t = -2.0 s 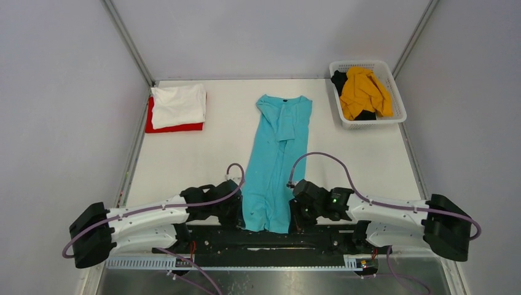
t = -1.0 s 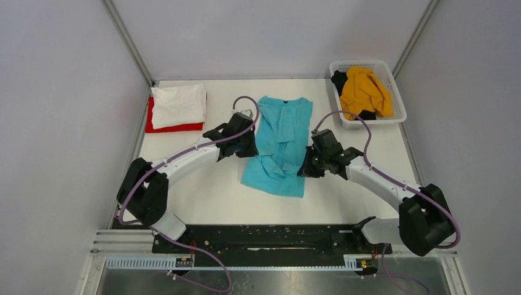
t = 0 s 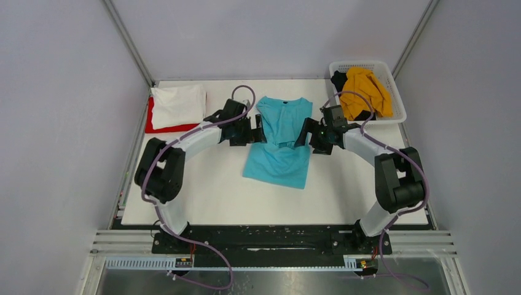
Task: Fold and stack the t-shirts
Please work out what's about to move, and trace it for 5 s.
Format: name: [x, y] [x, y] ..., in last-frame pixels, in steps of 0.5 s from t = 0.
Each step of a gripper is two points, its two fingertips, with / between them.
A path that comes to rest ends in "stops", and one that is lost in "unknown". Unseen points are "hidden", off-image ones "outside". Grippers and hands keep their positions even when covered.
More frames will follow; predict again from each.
turquoise t-shirt: [281, 144] [281, 144] [281, 143] [275, 159] [273, 160] [271, 158] [273, 149] [276, 143] [276, 143] [274, 149] [274, 164]
robot's left gripper: [246, 144]/[266, 141] [237, 178]/[251, 175] [252, 175]/[253, 175] [244, 193]/[244, 193] [235, 178]/[236, 178] [236, 144]/[237, 144] [253, 120]/[254, 120] [252, 117]/[269, 112] [255, 127]/[272, 121] [254, 150]/[271, 144] [247, 180]/[265, 175]
robot's right gripper: [295, 145]/[313, 151] [292, 183]/[307, 186] [298, 186]/[300, 186] [298, 202]/[298, 202] [291, 194]/[291, 194] [296, 161]/[296, 161] [304, 142]/[304, 142] [305, 122]/[314, 134] [291, 131]/[305, 139] [278, 157]/[292, 163] [287, 179]/[303, 183]

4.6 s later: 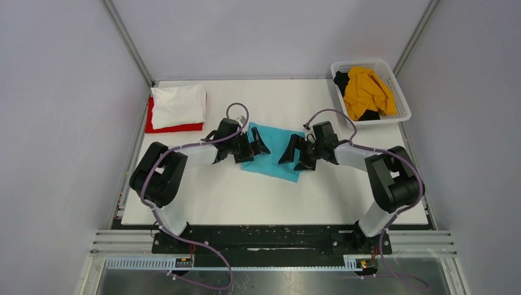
turquoise t-shirt: [274, 152] [274, 169] [276, 169] [279, 169] [264, 156] [231, 131] [201, 104] [191, 87] [188, 84] [184, 87] [180, 95]
robot's left gripper: [254, 159]/[270, 153] [240, 175]/[259, 169] [230, 170]/[250, 164] [252, 166]/[262, 164] [251, 156]/[252, 156] [213, 119]/[214, 120] [190, 88]/[192, 89] [183, 70]/[185, 70] [179, 66]/[180, 67] [178, 73]/[180, 73] [165, 84]/[166, 85]
robot's right gripper: [279, 162]/[294, 168] [290, 173]/[307, 176] [307, 166]/[327, 171] [310, 165]/[329, 171] [312, 167]/[332, 172] [313, 167]/[333, 172] [314, 168]/[334, 173] stops

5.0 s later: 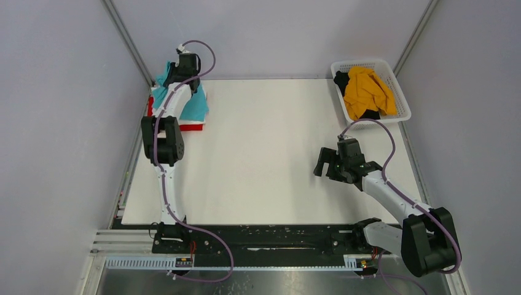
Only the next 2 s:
robot's left gripper: [165, 85]/[166, 86] [150, 87]/[170, 88] [173, 99]/[194, 97] [197, 99]/[218, 93] [203, 155]/[223, 148]
robot's right gripper: [315, 171]/[335, 176] [315, 171]/[336, 176] [316, 170]/[337, 175] [318, 165]/[339, 170] [325, 166]/[345, 172]

